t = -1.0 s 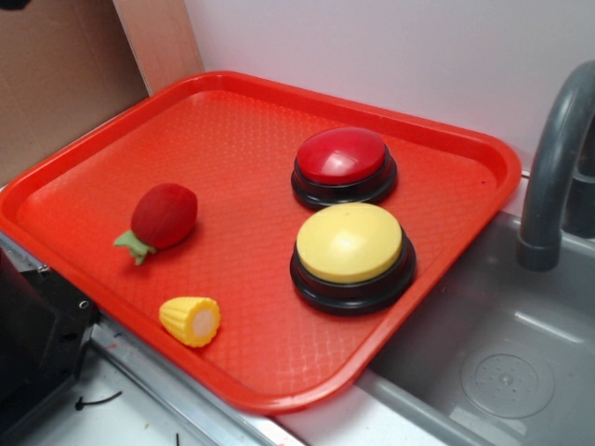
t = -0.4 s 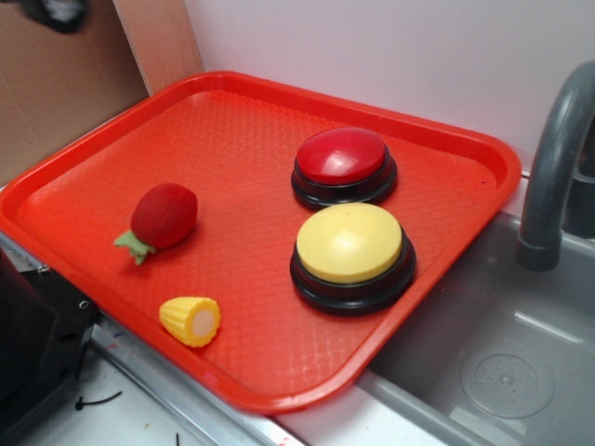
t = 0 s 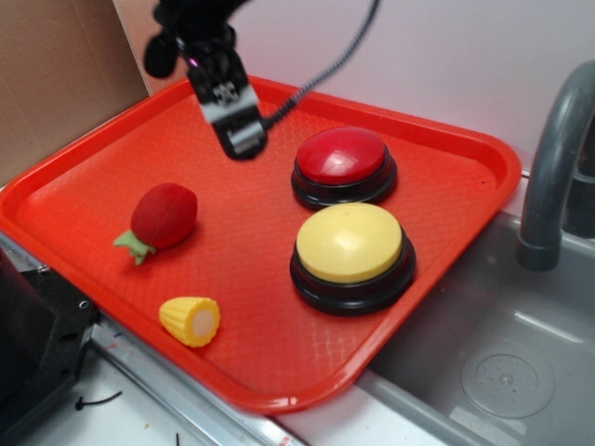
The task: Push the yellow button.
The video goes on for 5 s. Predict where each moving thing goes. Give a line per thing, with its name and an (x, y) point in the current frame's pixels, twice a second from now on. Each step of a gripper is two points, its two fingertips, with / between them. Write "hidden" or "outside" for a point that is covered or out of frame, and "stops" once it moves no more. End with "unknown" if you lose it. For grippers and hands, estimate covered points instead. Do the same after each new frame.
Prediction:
robot's right gripper: (227, 88)/(253, 141) (324, 174)/(336, 228) (373, 200)/(374, 260) (380, 215)/(377, 273) (364, 160)/(363, 221) (348, 152)/(346, 214) (372, 228)/(365, 290) (379, 228)/(372, 290) (331, 187)/(323, 247) (308, 144)/(303, 202) (302, 130)/(299, 184)

